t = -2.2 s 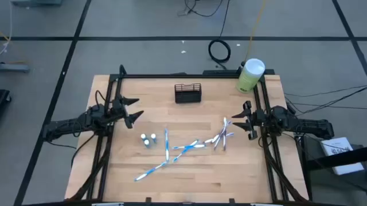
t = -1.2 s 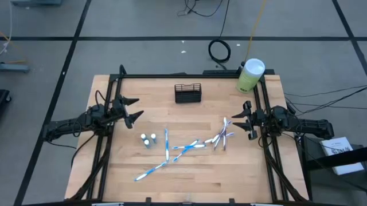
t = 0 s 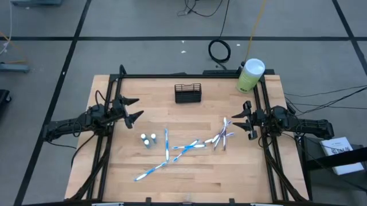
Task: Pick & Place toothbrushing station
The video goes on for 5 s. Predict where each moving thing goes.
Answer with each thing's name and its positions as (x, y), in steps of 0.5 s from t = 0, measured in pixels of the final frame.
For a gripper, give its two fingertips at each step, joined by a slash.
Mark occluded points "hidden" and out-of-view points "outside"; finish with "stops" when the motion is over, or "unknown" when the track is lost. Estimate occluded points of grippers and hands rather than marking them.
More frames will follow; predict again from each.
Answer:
robot's right gripper: (231, 125)/(230, 120) (231, 125)/(230, 120) (231, 125)/(230, 120) (231, 125)/(230, 120) (231, 125)/(230, 120) (235, 121)/(234, 116) (235, 119)/(233, 114) (222, 122)/(223, 116) (221, 120)/(225, 117) stops

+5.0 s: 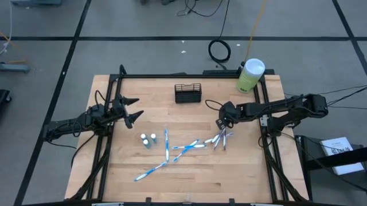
purple and white toothbrush: (221, 133) (221, 133) (224, 132) (226, 131) (210, 106) (201, 82) (197, 80) (197, 84) stops
robot's right gripper: (222, 120)/(227, 117) (221, 122)/(225, 120) (221, 122)/(224, 120) (214, 118)/(215, 116) (201, 94)/(202, 92) (201, 72)/(202, 70) (196, 69)/(197, 68) (195, 75)/(196, 74) (196, 74)/(197, 72) (194, 75)/(195, 74) (191, 79)/(194, 77)

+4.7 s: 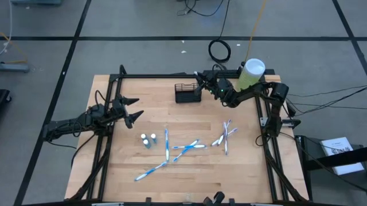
robot's right gripper: (194, 75)/(196, 74) (190, 80)/(193, 77) (195, 83)/(200, 76) (192, 102)/(194, 96) (195, 83)/(199, 78) (200, 90)/(204, 84) (225, 118)/(230, 113) (228, 121)/(234, 118) (228, 120)/(234, 118) (228, 122)/(233, 120) (228, 123)/(231, 123)

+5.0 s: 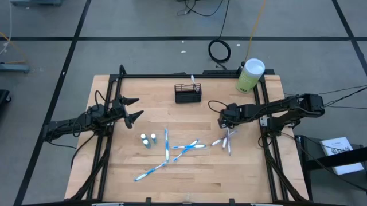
purple and white toothbrush: (227, 135) (230, 132) (224, 124) (213, 105) (203, 84) (199, 80) (195, 82) (194, 84) stops
purple and white toothbrush: (228, 139) (236, 136) (239, 134) stops
robot's right gripper: (228, 123)/(231, 123) (222, 119)/(222, 119) (207, 111)/(207, 111) (203, 89)/(203, 89) (205, 70)/(205, 70) (196, 63)/(196, 63) (192, 68)/(192, 68) (190, 71)/(191, 70) (188, 75)/(191, 71) (203, 106)/(205, 100) (225, 121)/(227, 116)

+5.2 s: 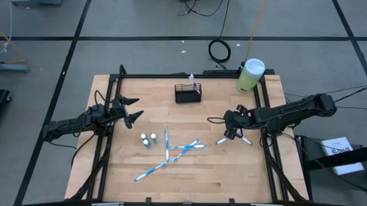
purple and white toothbrush: (239, 134) (239, 134) (237, 133) (218, 119) (210, 94) (205, 87) (200, 86) (196, 85) (196, 86) (196, 88) (196, 90)
robot's right gripper: (226, 124)/(228, 119) (225, 127)/(227, 122) (225, 127)/(227, 124) (208, 115)/(209, 114) (210, 82)/(211, 81) (198, 70)/(198, 70) (195, 72)/(196, 71) (193, 78)/(194, 76) (192, 79)/(195, 74) (191, 80)/(195, 75) (190, 86)/(194, 80)

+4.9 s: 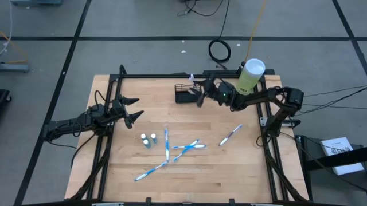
robot's right gripper: (190, 87)/(193, 82) (190, 96)/(193, 90) (185, 98)/(188, 93) (197, 84)/(202, 80) (208, 104)/(212, 99) (237, 125)/(242, 122) (235, 128)/(240, 128) (233, 125)/(238, 125) (227, 119)/(231, 119) (225, 119)/(229, 118) (225, 117)/(226, 117)

